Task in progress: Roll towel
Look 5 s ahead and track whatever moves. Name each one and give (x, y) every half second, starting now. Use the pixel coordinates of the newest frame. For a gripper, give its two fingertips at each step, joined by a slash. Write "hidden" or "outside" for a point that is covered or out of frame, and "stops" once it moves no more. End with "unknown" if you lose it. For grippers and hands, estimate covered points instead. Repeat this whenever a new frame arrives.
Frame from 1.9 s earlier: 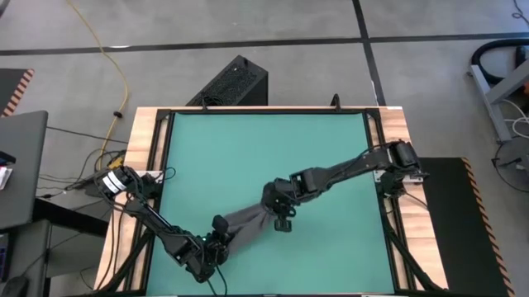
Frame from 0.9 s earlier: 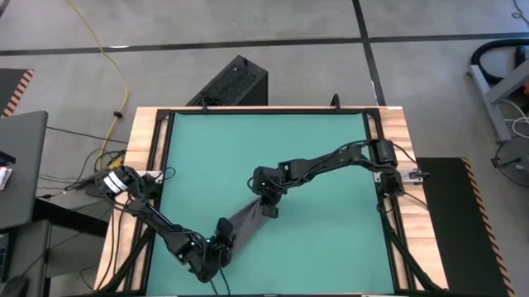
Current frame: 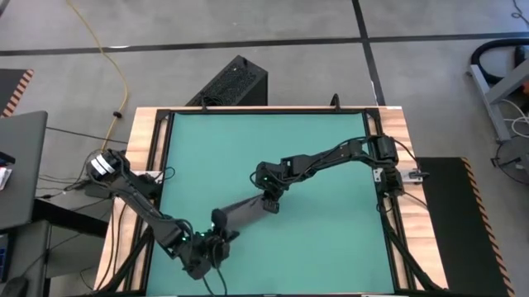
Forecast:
gray towel: (243, 214) (243, 214) (246, 208) (247, 208) (250, 208) (258, 214) stops
robot's left gripper: (240, 233)/(240, 233) (239, 225)/(239, 225) (229, 210)/(229, 210) (227, 211)/(227, 211) (227, 212)/(227, 212) (236, 216)/(236, 216) (243, 213)/(243, 213) (245, 213)/(245, 213) (247, 214)/(247, 214) (250, 214)/(250, 214) (252, 207)/(252, 207)
robot's right gripper: (266, 198)/(266, 197) (266, 199)/(267, 198) (268, 200)/(268, 198) (269, 195)/(270, 191) (263, 187)/(264, 179) (257, 201)/(257, 200) (263, 207)/(263, 207) (268, 205)/(268, 205) (266, 210)/(266, 210) (272, 212)/(273, 211) (273, 213)/(273, 212)

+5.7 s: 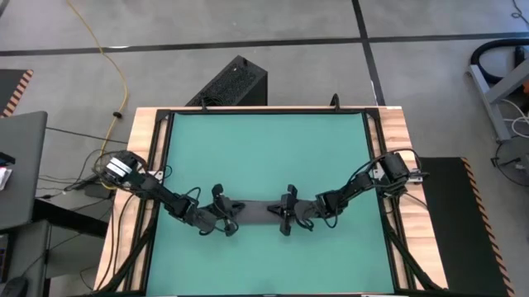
gray towel: (260, 212) (260, 214) (261, 217) (262, 218) (268, 216) (273, 215) stops
robot's left gripper: (244, 206)/(244, 206) (246, 212)/(246, 212) (245, 215)/(245, 215) (247, 216)/(247, 216) (248, 212)/(248, 212) (247, 210)/(247, 210) (223, 188)/(223, 188) (209, 178)/(209, 178) (197, 200)/(197, 200) (194, 189)/(194, 189) (204, 192)/(204, 192)
robot's right gripper: (274, 213)/(274, 213) (277, 215)/(277, 215) (279, 220)/(279, 220) (279, 218)/(279, 216) (284, 210)/(284, 207) (285, 206)/(286, 203) (325, 184)/(325, 181) (348, 170)/(348, 167) (364, 209)/(363, 206) (367, 192)/(365, 189) (353, 200)/(352, 198)

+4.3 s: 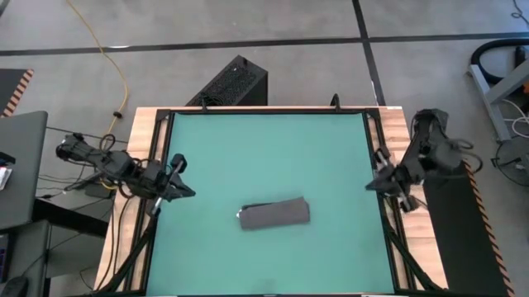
robot's left gripper: (195, 194)/(195, 194) (200, 188)/(200, 188) (209, 190)/(209, 190) (208, 195)/(208, 195) (206, 196)/(206, 196) (204, 184)/(204, 184) (204, 185)/(204, 185) (204, 180)/(204, 180) stops
robot's right gripper: (367, 196)/(366, 193) (361, 195)/(359, 193) (348, 202)/(347, 199) (341, 193)/(341, 190) (337, 179)/(337, 177) (334, 165)/(334, 163) (330, 168)/(330, 167) (330, 163)/(330, 161) stops

